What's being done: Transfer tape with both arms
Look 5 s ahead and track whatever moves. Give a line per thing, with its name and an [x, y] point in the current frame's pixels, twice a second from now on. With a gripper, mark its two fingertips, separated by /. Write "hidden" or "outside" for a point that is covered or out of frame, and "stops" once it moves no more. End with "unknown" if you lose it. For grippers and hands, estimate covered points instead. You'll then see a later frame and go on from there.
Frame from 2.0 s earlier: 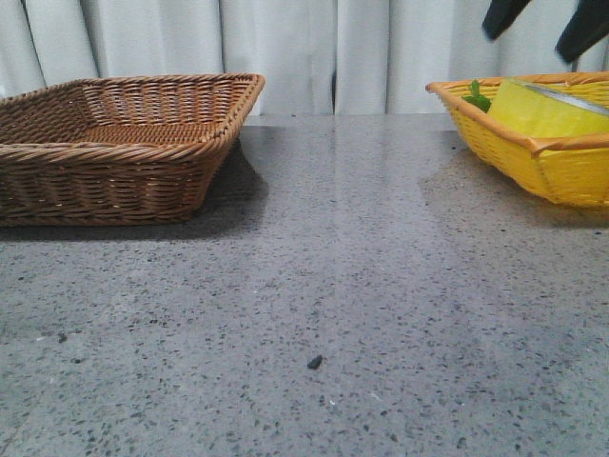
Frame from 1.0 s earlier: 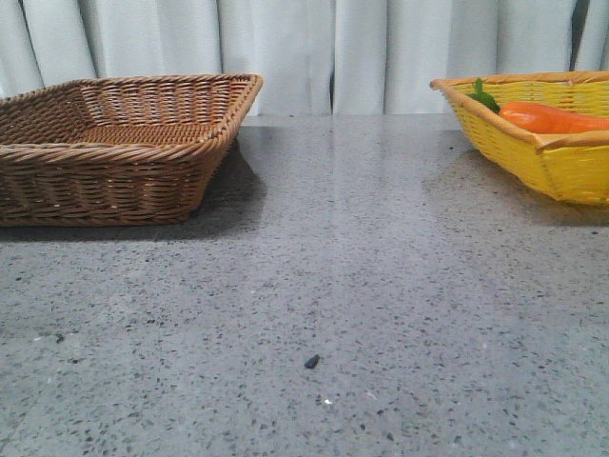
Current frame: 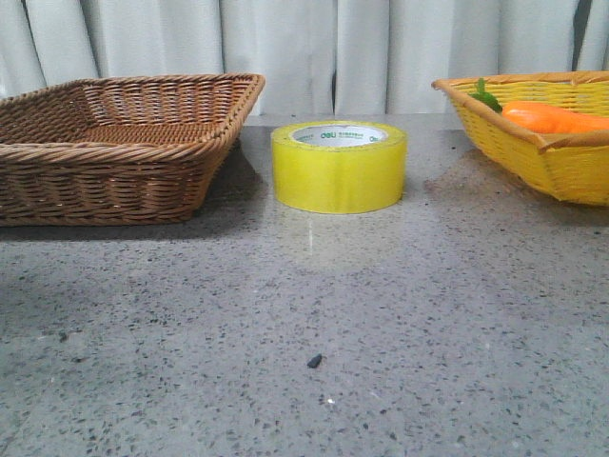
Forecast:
yellow tape roll: [338, 167] [338, 167] [338, 167] [339, 119] [341, 0] [260, 50] [179, 99] [114, 139] stops
left gripper: outside outside [345, 129]/[421, 111] [333, 144]/[402, 139] outside outside outside outside outside outside outside

